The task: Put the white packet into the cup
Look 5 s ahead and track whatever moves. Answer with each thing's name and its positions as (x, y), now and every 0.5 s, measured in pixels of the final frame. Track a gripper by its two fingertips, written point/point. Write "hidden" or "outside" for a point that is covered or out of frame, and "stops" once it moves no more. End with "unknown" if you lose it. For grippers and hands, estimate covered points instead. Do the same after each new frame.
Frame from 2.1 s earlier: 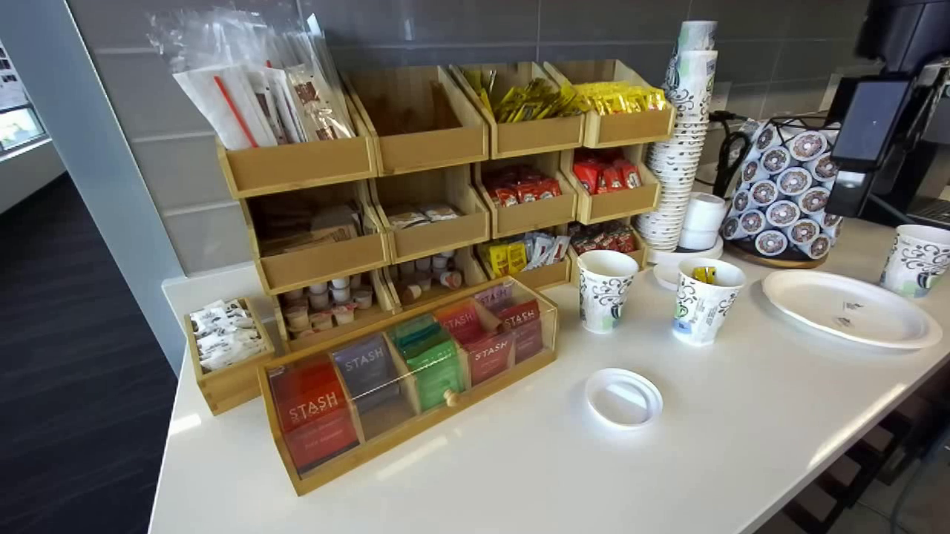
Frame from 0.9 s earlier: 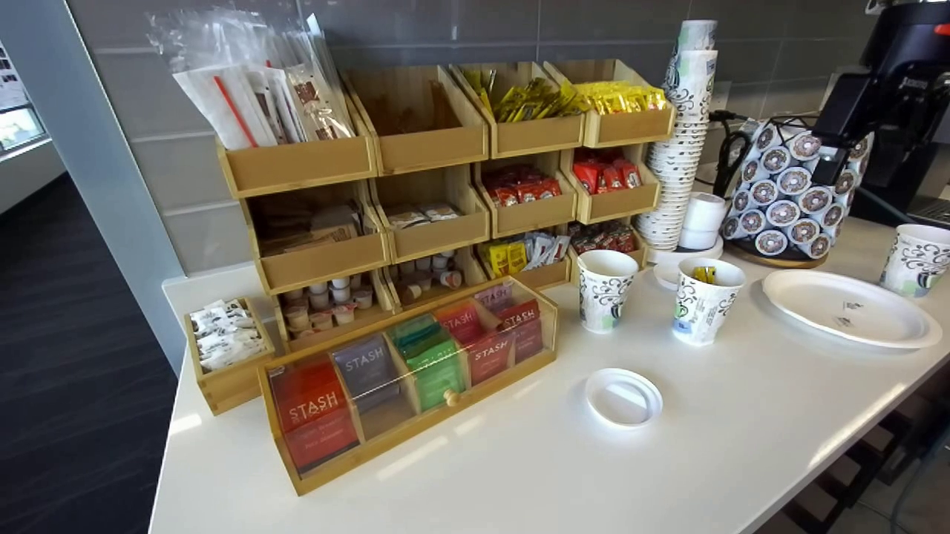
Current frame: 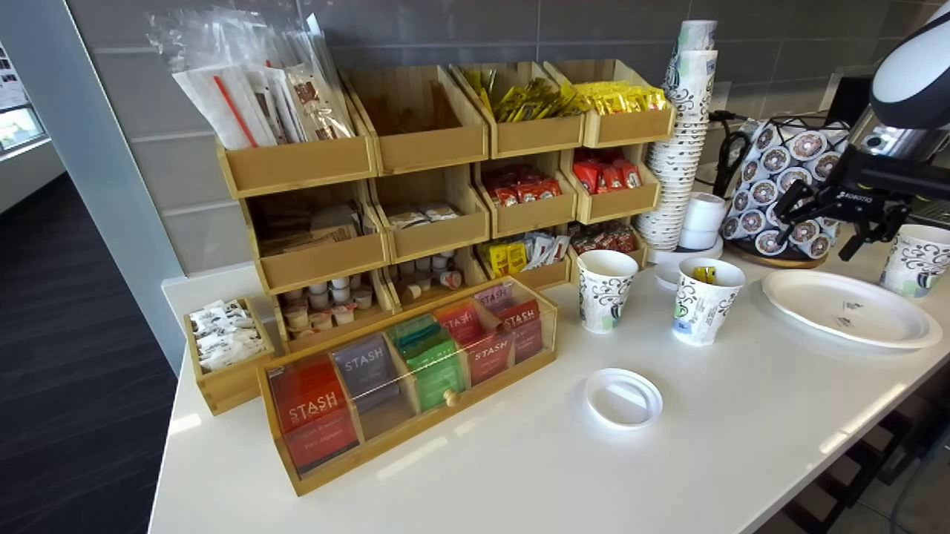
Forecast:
white packet: (852, 306) (852, 306) (852, 306) (852, 305) (852, 305) (851, 303) (855, 305) (863, 310) (870, 314) stops
white packet: (843, 322) (843, 322) (843, 322) (843, 322) (844, 321) (844, 319) (849, 320) (859, 325) (865, 331) stops
white paper plate: (851, 309) (851, 309) (851, 309) (851, 308) (852, 308) (851, 306) (855, 307) (864, 311) (870, 316) stops
gripper: (840, 257)/(780, 244) (836, 260)/(777, 247) (861, 286)/(797, 272) (866, 293)/(804, 277) (864, 307)/(815, 295) (855, 302)/(819, 293) (876, 309)/(821, 295) (885, 313)/(833, 299) (903, 314)/(844, 299) stops

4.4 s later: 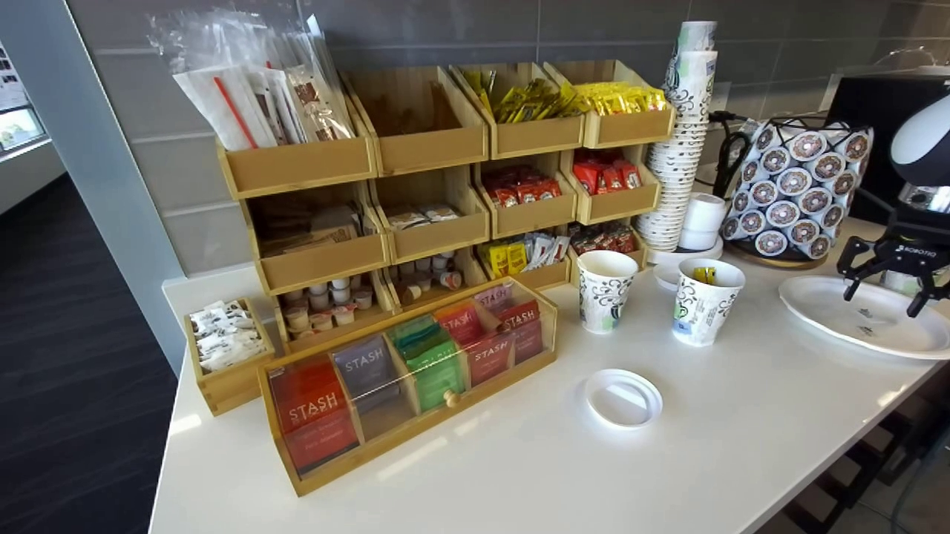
white packet: (870, 314) (870, 314) (869, 314) (868, 314) (865, 311) (864, 313) (864, 312) (865, 310) (861, 281) (843, 258) (823, 236)
white packet: (865, 331) (865, 331) (865, 331) (865, 330) (860, 327) (851, 325) (841, 323) stops
white paper plate: (870, 316) (870, 316) (870, 316) (869, 316) (864, 314) (857, 312) (848, 310) stops
gripper: (907, 313)/(849, 299) (904, 313)/(847, 300) (895, 315)/(843, 304) (891, 318)/(842, 308) (884, 316)/(844, 308) (876, 314)/(848, 308) (866, 312)/(856, 310) (863, 311)/(860, 310) (860, 284)/(857, 284) (833, 253)/(831, 252) (799, 219)/(797, 218)

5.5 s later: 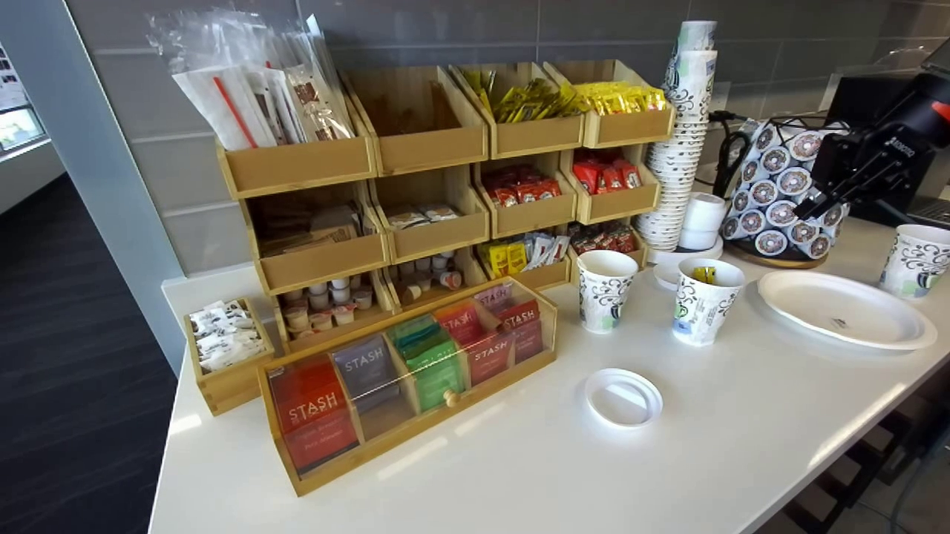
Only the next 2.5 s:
white packet: (805, 215) (774, 220) (744, 224) (720, 232) hidden hidden
gripper: (801, 220)/(799, 219) (768, 226)/(766, 225) (739, 231)/(737, 230) (720, 236)/(718, 235) (730, 244)/(705, 236) (790, 220)/(744, 208)

